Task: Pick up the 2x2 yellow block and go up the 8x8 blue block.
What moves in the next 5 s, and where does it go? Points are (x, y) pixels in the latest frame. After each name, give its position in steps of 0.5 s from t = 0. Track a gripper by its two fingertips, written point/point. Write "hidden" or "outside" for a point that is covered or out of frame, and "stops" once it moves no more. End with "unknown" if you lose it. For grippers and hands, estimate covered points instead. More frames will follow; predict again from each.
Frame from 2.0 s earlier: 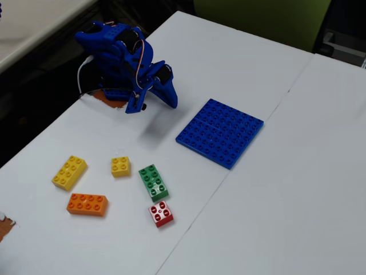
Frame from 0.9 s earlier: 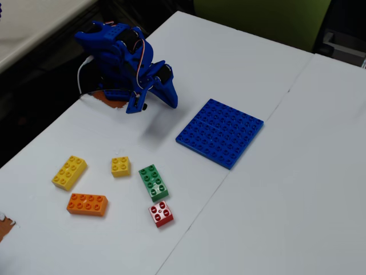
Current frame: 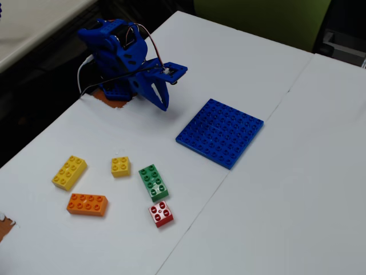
2x2 yellow block: (121, 167) (121, 167) (121, 167) (121, 167) (121, 167) (120, 167) (118, 167) (120, 147) (127, 114) (147, 68) (199, 64)
blue robot gripper: (165, 111)/(168, 108) (149, 101)/(152, 98) (125, 148)/(152, 140) (107, 158)/(138, 147) (104, 166)/(136, 154) (105, 171)/(134, 159) (106, 172)/(128, 165) (111, 153)/(130, 147) (118, 121)/(137, 113) (139, 77)/(157, 67) (195, 74)/(206, 60)

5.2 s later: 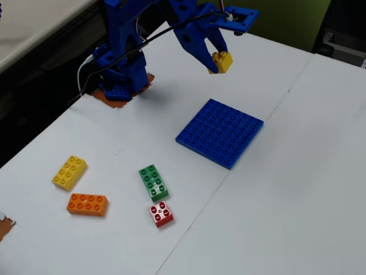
2x2 yellow block: (220, 63) (214, 98) (220, 105) (218, 105) stops
blue robot gripper: (217, 73)/(226, 58) (211, 107)/(220, 93) (216, 114)/(225, 100) (214, 113)/(224, 99) stops

